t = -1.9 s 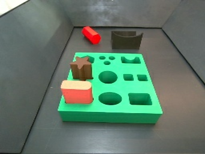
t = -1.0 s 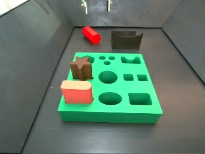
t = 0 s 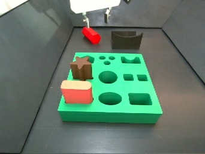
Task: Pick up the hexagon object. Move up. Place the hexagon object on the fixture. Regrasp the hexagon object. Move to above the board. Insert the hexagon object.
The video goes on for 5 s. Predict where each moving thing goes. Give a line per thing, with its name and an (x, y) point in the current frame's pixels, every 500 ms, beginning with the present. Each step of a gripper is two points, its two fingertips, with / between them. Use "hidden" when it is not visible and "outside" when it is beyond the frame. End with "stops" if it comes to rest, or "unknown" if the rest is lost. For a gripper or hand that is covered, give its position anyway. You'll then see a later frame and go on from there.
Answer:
red hexagonal peg: (91, 35) (91, 35) (91, 35) (91, 36) (90, 37) (90, 33) (90, 27) (90, 18) (89, 6) (91, 1) (102, 3)
gripper: (106, 24)/(90, 28) (104, 31)/(89, 35) (101, 36)/(86, 41) (96, 40)/(90, 42) (96, 40)/(90, 42) (96, 40)/(89, 43) (96, 31)/(89, 33) (97, 23)/(89, 25) (96, 10)/(88, 11) (98, 4)/(89, 5) (109, 9)/(99, 10)

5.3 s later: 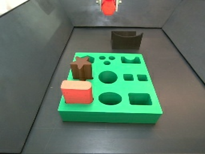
red hexagonal peg: (108, 5) (117, 5) (126, 1) (128, 5) (127, 10) (127, 16) (126, 29) (127, 33) stops
gripper: (114, 11)/(105, 12) (123, 12)/(113, 12) (133, 5)/(123, 5) (136, 4)/(125, 5) (136, 4)/(126, 4) (134, 19)/(124, 19) (132, 35)/(124, 35) (133, 36)/(124, 36) (140, 28)/(120, 28) (143, 13)/(122, 13) (148, 1)/outside

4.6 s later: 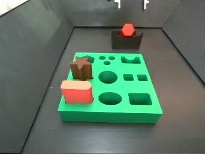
gripper: (144, 11)/(122, 11) (148, 1)/outside (147, 2)/outside (146, 1)/outside outside outside outside (139, 10)/(118, 9) (136, 25)/(117, 25) (135, 34)/(117, 35) (135, 34)/(117, 35)

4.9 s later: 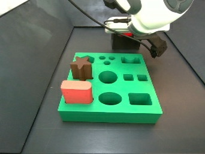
red hexagonal peg: (127, 33) (127, 21) (127, 8) (128, 0) hidden hidden hidden (101, 0) (100, 0) (100, 0) (97, 11)
gripper: (135, 34)/(117, 35) (131, 29)/(123, 29) (133, 11)/(124, 11) outside outside outside outside outside outside outside outside

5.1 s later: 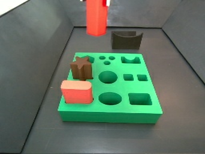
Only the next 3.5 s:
red hexagonal peg: (97, 13) (95, 21) (93, 28) (91, 35) (89, 40) (87, 45) (87, 50) (87, 52)
gripper: (106, 5)/(90, 2) (102, 18)/(88, 15) (99, 26)/(87, 23) (98, 34)/(86, 31) (94, 39)/(83, 35) (93, 44)/(82, 40) (93, 51)/(83, 47) (93, 52)/(83, 48)

